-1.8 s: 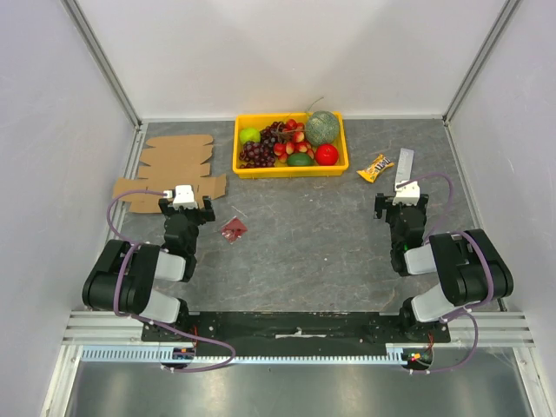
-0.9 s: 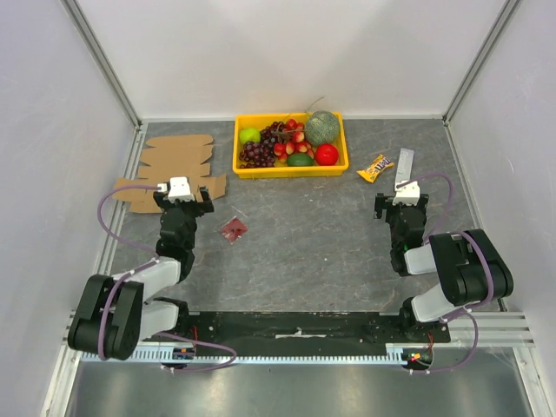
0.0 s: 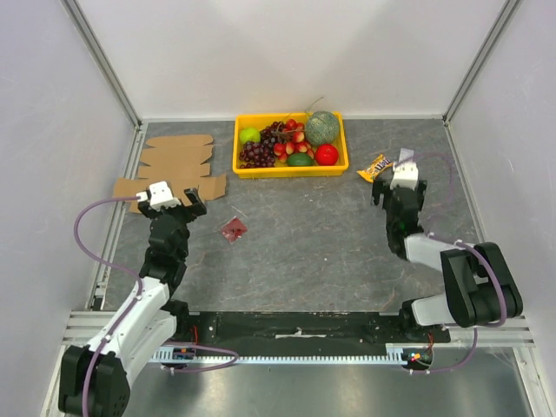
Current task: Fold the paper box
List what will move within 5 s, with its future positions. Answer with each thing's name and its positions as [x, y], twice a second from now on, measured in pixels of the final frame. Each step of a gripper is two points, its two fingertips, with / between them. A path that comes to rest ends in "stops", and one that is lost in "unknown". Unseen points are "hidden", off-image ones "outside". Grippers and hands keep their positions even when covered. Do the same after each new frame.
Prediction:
brown cardboard box blank: [172, 175] [172, 175] [172, 175] [172, 175] [172, 175] [172, 175] [170, 178] [169, 179] [199, 123] [239, 82] [281, 115]
robot's left gripper: [165, 197]/[193, 189] [156, 206]/[184, 194] [167, 211]/[195, 203] [173, 205]/[201, 199] [178, 204]/[204, 201] stops
robot's right gripper: [383, 186]/[411, 188] [344, 167]/[368, 168] [261, 184]/[282, 180] [232, 193]/[253, 192] [227, 186]/[243, 187] [216, 185]/[228, 187] [214, 188]/[218, 188] [219, 184]/[219, 184] [220, 132]/[220, 132] [261, 104]/[261, 104] [310, 131]/[310, 131]

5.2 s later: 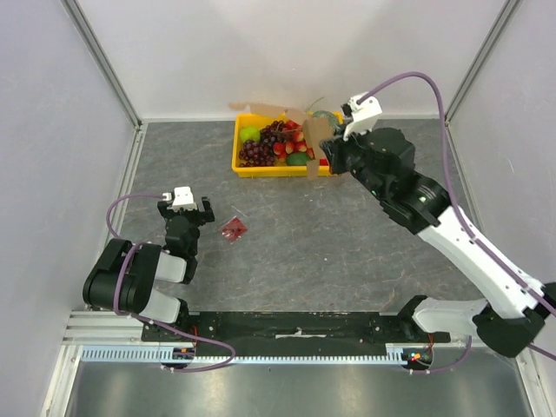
brown cardboard box blank: [294, 127] [292, 175] [291, 224] [289, 272] [294, 267] [299, 259] stops
robot's left gripper: [177, 200]/[205, 197] [177, 200]/[205, 197] [177, 200]/[205, 198] [177, 200]/[205, 198] [177, 200]/[205, 197] [177, 200]/[205, 197] [186, 193]/[215, 192] [225, 192]/[248, 195] [268, 227]/[283, 233] [283, 252]/[290, 255] [288, 258]/[294, 261]
robot's right gripper: [323, 142]/[323, 142] [338, 202]/[338, 202] [323, 239]/[323, 239] [318, 233]/[318, 233] [338, 202]/[369, 190] [345, 236]/[374, 228] [345, 239]/[372, 238] [349, 253]/[374, 257] [340, 253]/[360, 256] [336, 253]/[350, 255] [335, 257]/[344, 258]

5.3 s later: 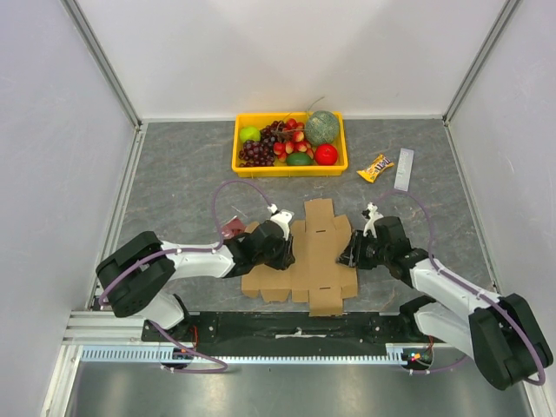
robot's left gripper: [289, 258]/[294, 260] [290, 258]/[296, 260] [290, 224]/[314, 235] [276, 190]/[291, 195] [293, 188]/[293, 188] [296, 196]/[299, 197] [299, 200]/[300, 201] [300, 211]/[302, 213] [286, 200]/[288, 201] [276, 217]/[277, 217] [277, 219]/[277, 219]
robot's right gripper: [337, 260]/[344, 261] [343, 258]/[343, 258] [345, 240]/[345, 240] [348, 233]/[348, 233] [337, 240]/[337, 240] [333, 239]/[333, 239] [331, 237]/[331, 237] stops

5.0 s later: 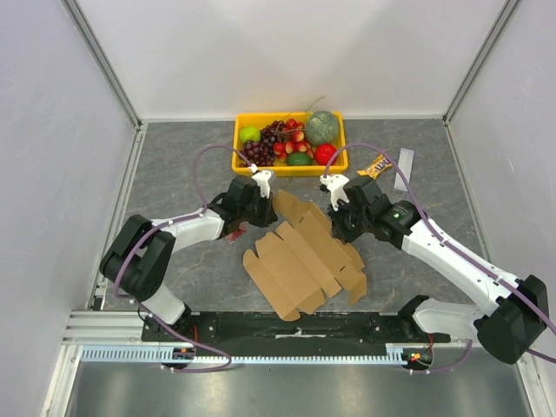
robot's left gripper: [277, 219]/[277, 219] [284, 225]/[284, 225] [293, 234]/[293, 234] [294, 244]/[294, 244] [282, 210]/[282, 210] [251, 162]/[264, 164] [274, 173]/[280, 175] [278, 201]/[283, 203] [274, 213]/[280, 219] [277, 215]/[282, 222] [278, 219]/[282, 226]
robot's right gripper: [333, 234]/[333, 234] [333, 234]/[333, 234] [332, 233]/[332, 233] [332, 234]/[332, 234] [335, 234]/[335, 234] [334, 232]/[334, 232] [329, 227]/[329, 227] [325, 218]/[325, 218] [328, 220]/[328, 220] stops

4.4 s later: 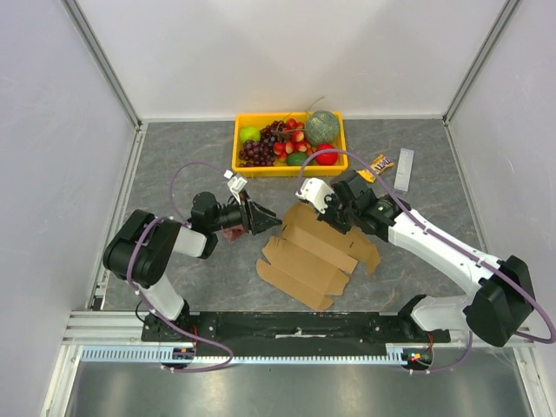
brown cardboard box blank: [315, 255] [314, 259] [313, 263] [313, 267] [314, 272] [315, 275] [316, 276] [316, 278] stops
robot's left gripper: [276, 215]/[281, 221] [278, 219]/[282, 225] [280, 225]/[284, 232] [277, 233]/[281, 241] [276, 235]/[281, 243] [277, 242]/[282, 250] [278, 249]/[283, 256] [283, 242]/[289, 252] [284, 240]/[293, 250] [283, 239]/[294, 249] [284, 239]/[293, 245]
robot's right gripper: [331, 220]/[331, 220] [330, 221]/[330, 221] [327, 220]/[327, 220] [327, 225]/[327, 225] [323, 230]/[323, 230] [325, 234]/[325, 234] [323, 239]/[323, 239] [322, 243]/[322, 243] [321, 246]/[321, 246] [320, 250]/[320, 249] [318, 254]/[319, 250]

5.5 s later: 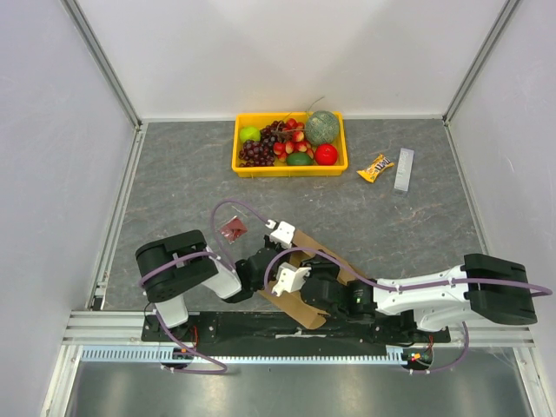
brown cardboard box blank: [311, 279] [312, 279] [313, 279] [314, 281] [314, 283] [314, 283] [314, 283] [316, 283] [321, 282] [334, 279] [338, 276]
robot's left gripper: [294, 237]/[294, 238] [283, 236]/[297, 243] [272, 248]/[293, 260] [276, 261]/[295, 275] [274, 266]/[286, 274] [272, 266]/[284, 273] [267, 261]/[285, 271] [275, 244]/[288, 254] [290, 284]/[302, 302] [310, 283]/[328, 299] [311, 273]/[331, 283]
robot's right gripper: [317, 256]/[318, 250] [314, 261]/[318, 250] [306, 264]/[317, 244] [306, 231]/[314, 225] [303, 229]/[304, 229] [299, 239]/[299, 239] [301, 237]/[309, 231] [347, 236]/[363, 234] [363, 235]/[380, 235] stops

